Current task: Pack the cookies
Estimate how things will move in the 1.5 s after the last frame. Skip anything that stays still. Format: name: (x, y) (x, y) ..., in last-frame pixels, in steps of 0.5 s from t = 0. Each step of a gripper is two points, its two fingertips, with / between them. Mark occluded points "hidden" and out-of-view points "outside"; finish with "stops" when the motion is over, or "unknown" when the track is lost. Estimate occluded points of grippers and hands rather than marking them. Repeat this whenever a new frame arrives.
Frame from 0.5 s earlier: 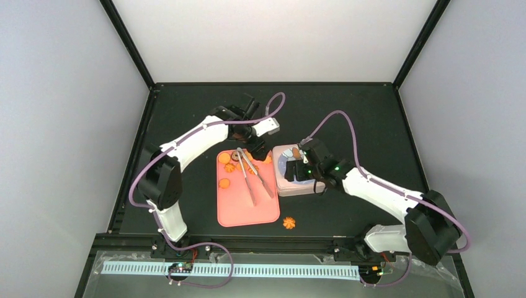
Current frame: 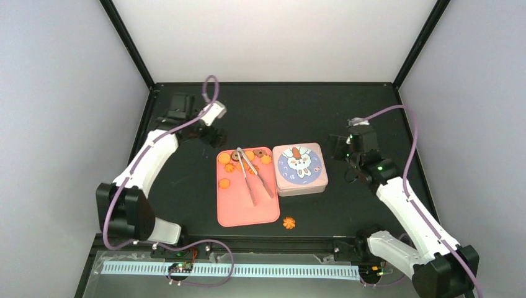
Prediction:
left gripper: (226, 138)/(216, 147) (215, 144)/(207, 156) (210, 151)/(206, 164) (210, 150)/(207, 163)
right gripper: (332, 157)/(330, 137) (354, 147)/(356, 129) (350, 157)/(350, 143) (347, 158)/(345, 144)

